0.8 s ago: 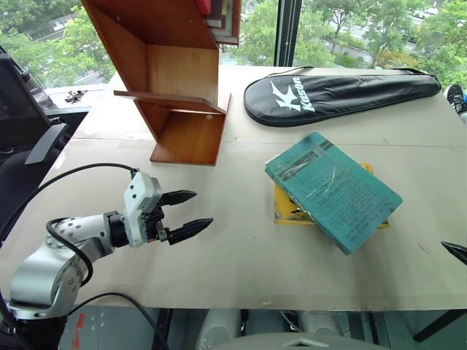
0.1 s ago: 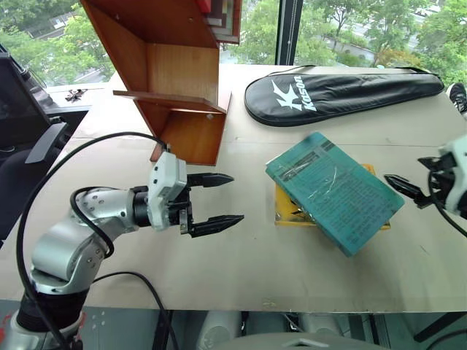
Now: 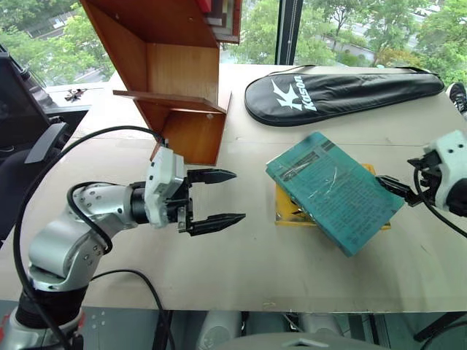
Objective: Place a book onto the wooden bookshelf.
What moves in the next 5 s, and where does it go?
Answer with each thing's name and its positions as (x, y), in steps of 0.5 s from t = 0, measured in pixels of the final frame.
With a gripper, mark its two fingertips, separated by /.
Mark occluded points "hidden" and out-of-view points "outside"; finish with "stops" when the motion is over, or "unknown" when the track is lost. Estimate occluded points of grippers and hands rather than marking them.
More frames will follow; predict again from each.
teal book: (333, 191) (333, 191) (318, 198) (304, 203) (302, 203) (302, 203) (302, 203) (278, 134) (239, 55) (202, 55) (168, 92)
left gripper: (237, 175)/(246, 215) (236, 188)/(244, 231) (230, 198)/(239, 241) (222, 203)/(235, 224) (227, 200)/(241, 203) (242, 199)/(255, 200) (258, 197)/(269, 197) (244, 150)/(255, 146) (226, 72)/(230, 81) (214, 59)/(214, 75) (198, 89)/(198, 101)
right gripper: (407, 161)/(375, 177) (389, 172)/(370, 182) (351, 174)/(341, 183) (367, 183)/(357, 205) (394, 181)/(384, 224) (392, 176)/(383, 223) (391, 172)/(383, 223) (390, 149)/(379, 197) (394, 118)/(379, 162) (398, 103)/(379, 147) (399, 97)/(377, 143)

